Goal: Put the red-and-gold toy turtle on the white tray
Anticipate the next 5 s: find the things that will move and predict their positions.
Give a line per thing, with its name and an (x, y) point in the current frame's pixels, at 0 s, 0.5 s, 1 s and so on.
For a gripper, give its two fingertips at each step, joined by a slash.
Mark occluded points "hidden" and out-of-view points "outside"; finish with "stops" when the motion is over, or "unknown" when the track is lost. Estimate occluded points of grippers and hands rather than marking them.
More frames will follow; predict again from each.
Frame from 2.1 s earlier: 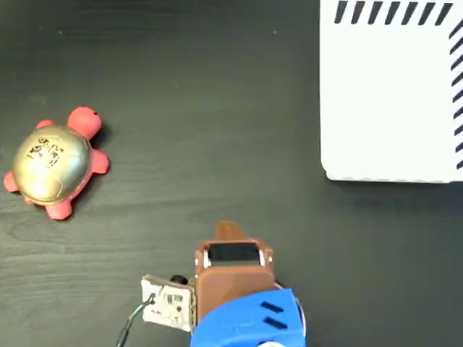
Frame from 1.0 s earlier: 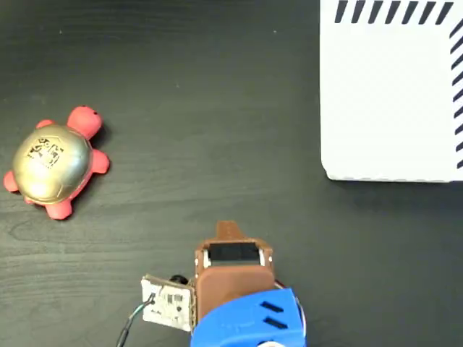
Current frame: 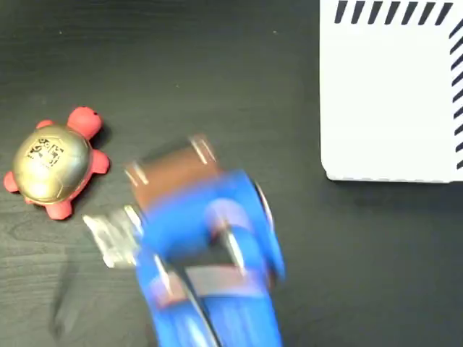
red-and-gold toy turtle: (56, 163) (56, 163) (56, 163) (56, 163) (56, 163) (56, 163) (56, 163) (57, 163) (59, 164) (65, 165) (70, 142)
brown robot gripper: (166, 171)/(170, 179) (103, 145)/(123, 172) (41, 120)/(75, 166) (32, 115)/(75, 169) (26, 113)/(75, 172) (29, 117)/(77, 178) (30, 124)/(77, 186) (29, 131)/(75, 191) (40, 135)/(79, 189) (51, 137)/(83, 188) (55, 113)/(87, 165)

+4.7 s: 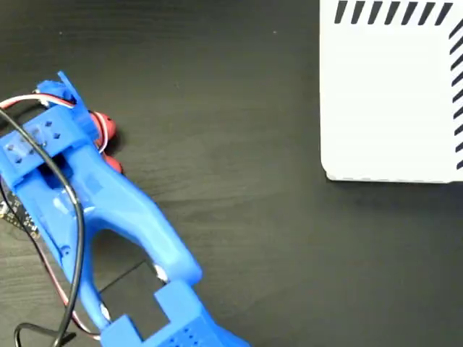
red-and-gold toy turtle: (69, 166) (78, 130) (182, 77) (326, 35) (396, 51) (404, 69) (402, 85) (398, 89) (395, 87) (391, 84) (391, 83)
brown robot gripper: (54, 137)/(85, 187) (63, 99)/(94, 152) (175, 46)/(190, 105) (327, 4)/(322, 68) (404, 20)/(386, 83) (414, 38)/(393, 101) (413, 54)/(392, 118) (413, 52)/(391, 118) (414, 38)/(391, 106) (416, 24)/(391, 94) (289, 64)/(278, 103)

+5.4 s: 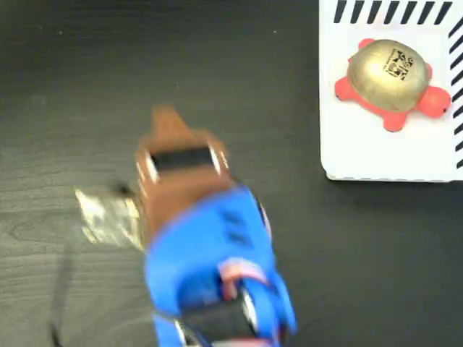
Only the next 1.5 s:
brown robot gripper: (162, 107)/(166, 116) (204, 190)/(206, 196) (213, 224)/(215, 228) (216, 225)/(217, 229)

